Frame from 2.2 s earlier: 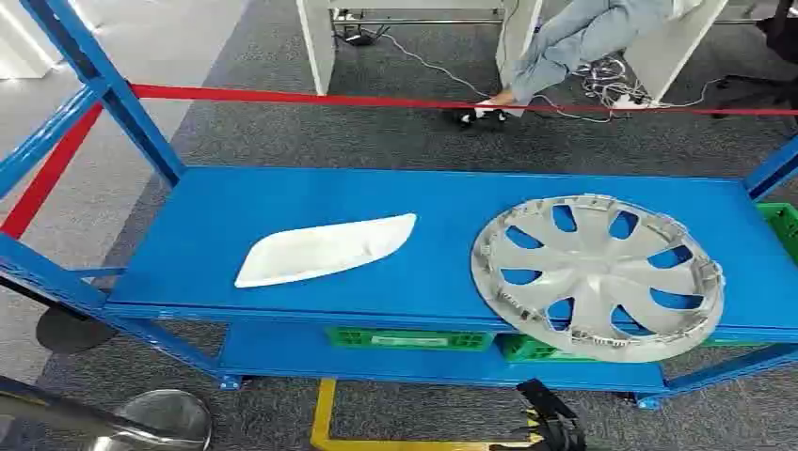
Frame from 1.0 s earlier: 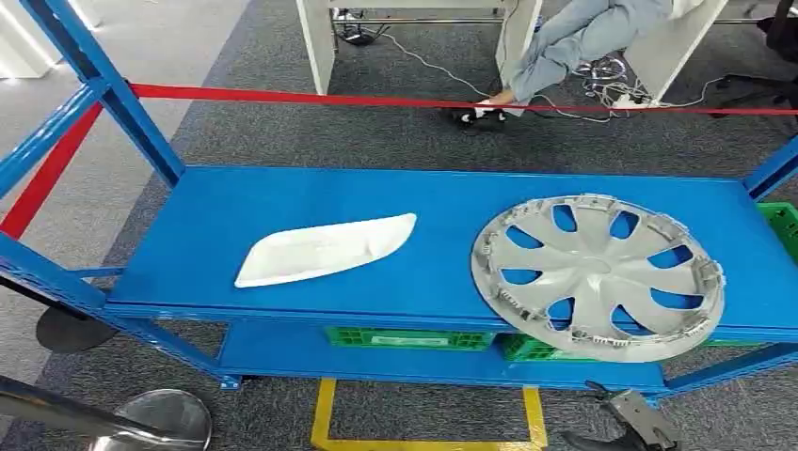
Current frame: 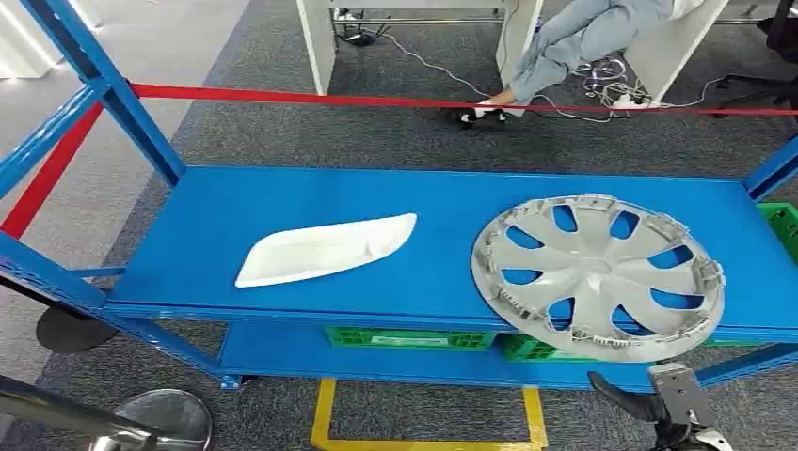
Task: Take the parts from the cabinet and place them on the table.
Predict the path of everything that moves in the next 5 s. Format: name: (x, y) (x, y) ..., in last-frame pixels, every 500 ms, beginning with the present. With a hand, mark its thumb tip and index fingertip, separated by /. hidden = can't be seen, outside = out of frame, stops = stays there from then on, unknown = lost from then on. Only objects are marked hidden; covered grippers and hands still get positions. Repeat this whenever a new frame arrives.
gray plastic hubcap: (597, 277) (614, 268) stops
right robot hand: (590, 374)/(641, 349) (631, 353)/(698, 328) (667, 385)/(717, 344) (704, 417)/(736, 361) (741, 449)/(754, 377) (709, 426)/(731, 354) (678, 402)/(708, 331) (647, 377)/(685, 308) (631, 383)/(653, 310) (613, 383)/(620, 309) (596, 370)/(598, 298)

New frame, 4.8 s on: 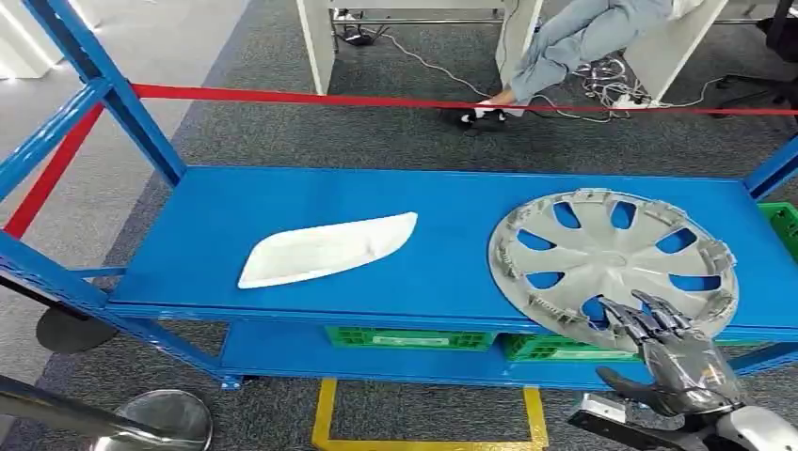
gray plastic hubcap: (612, 270) (612, 270) (612, 270) (612, 270) (612, 269) (611, 265) (622, 262) (641, 260) (631, 216) (633, 189) (650, 206)
right robot hand: (598, 370)/(600, 298) (591, 370)/(595, 299) (597, 367)/(599, 297) (608, 359)/(610, 291) (607, 357)/(610, 296) (607, 335)/(612, 301) (613, 321)/(617, 299) (623, 313)/(626, 293) (627, 299)/(630, 277) (623, 297)/(650, 274) (628, 297)/(665, 285)

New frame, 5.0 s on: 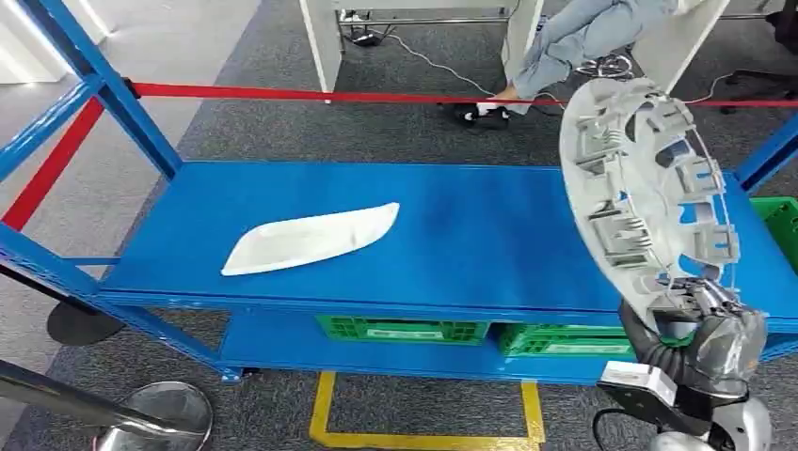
gray plastic hubcap: (650, 206) (649, 217) (660, 226) (672, 234) (689, 240) (710, 242) (729, 244) (733, 244) (732, 243) (753, 248) (783, 258)
right robot hand: (628, 297)/(665, 285) (630, 310)/(671, 295) (639, 319)/(683, 304) (651, 326)/(697, 312) (662, 333)/(711, 319) (680, 338)/(725, 325) (692, 341)/(740, 328) (694, 341)/(743, 328) (694, 340)/(743, 328) (713, 354)/(765, 338) (741, 369)/(790, 351)

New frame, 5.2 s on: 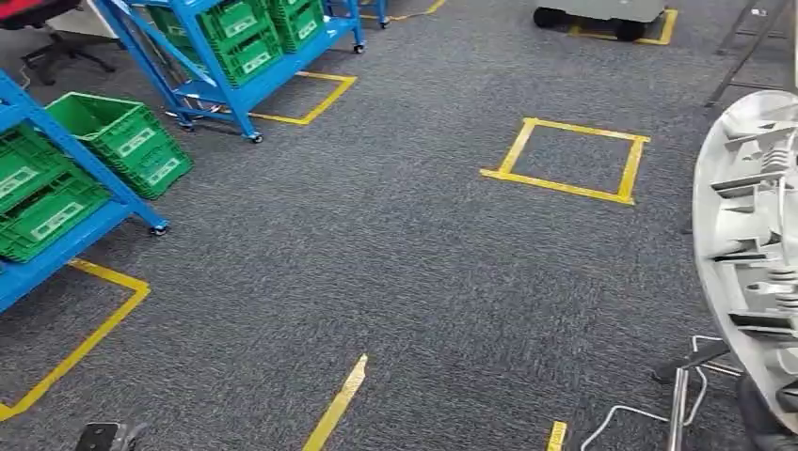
gray plastic hubcap: (793, 262) (790, 262) (777, 257) (760, 260) (729, 266) (675, 277) (641, 288) (632, 296) (625, 304) (627, 307) (652, 311)
right robot hand: (751, 373)/(796, 355) (753, 370)/(796, 353) (747, 365)/(787, 347) (735, 362)/(770, 343) (706, 354)/(728, 334) (665, 355)/(675, 327) (635, 360)/(641, 327) (623, 365)/(627, 331) (617, 371)/(620, 338) (617, 374)/(620, 342) (636, 381)/(645, 353)
left robot hand: (165, 449)/(145, 425) (192, 445)/(135, 421) (175, 449)/(141, 424) (175, 449)/(142, 426) (188, 442)/(149, 419) (194, 432)/(150, 410) (195, 430)/(151, 411) (197, 432)/(153, 412) (198, 434)/(152, 410) (195, 438)/(152, 414) (175, 449)/(147, 426)

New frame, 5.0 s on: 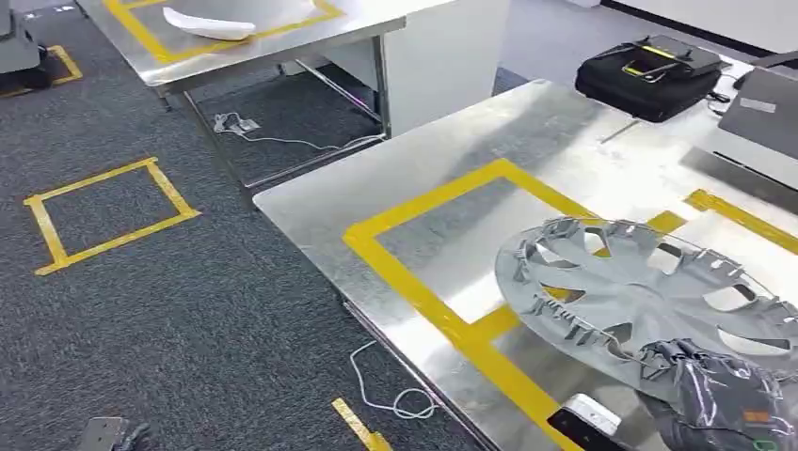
gray plastic hubcap: (652, 311) (670, 312) (664, 302) (668, 280) (675, 255) (598, 214) (563, 232) (536, 245) (540, 246) (517, 232) (494, 210)
right robot hand: (636, 381)/(645, 353) (653, 387)/(665, 360) (665, 368)/(677, 338) (673, 336)/(683, 311) (681, 303)/(688, 284) (615, 250)/(611, 227) (561, 269)/(543, 235) (520, 292)/(495, 247) (584, 335)/(613, 293) outside outside

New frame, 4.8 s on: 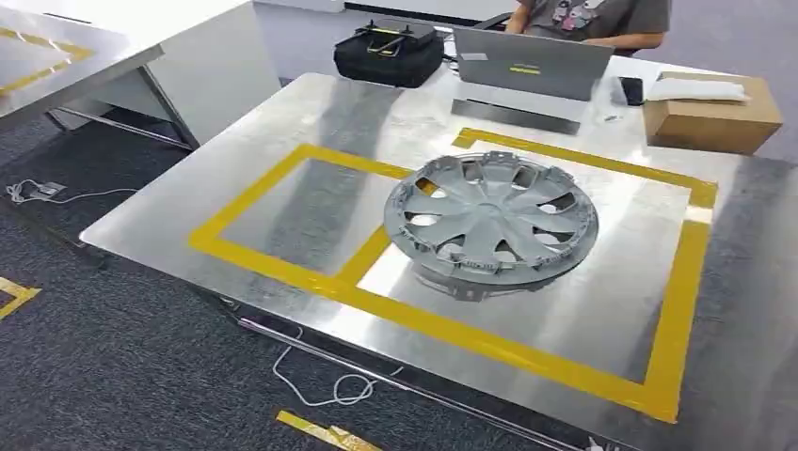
gray plastic hubcap: (491, 218) (499, 197) (469, 167) (479, 148) (473, 128) (493, 102) (562, 95) (664, 101) (746, 106) hidden hidden
right robot hand: outside outside outside outside outside outside outside outside (565, 449)/(573, 422) (537, 449)/(544, 428) (527, 447)/(524, 423)
left robot hand: outside outside outside outside outside outside outside outside outside (145, 449)/(126, 441) (164, 449)/(145, 438)

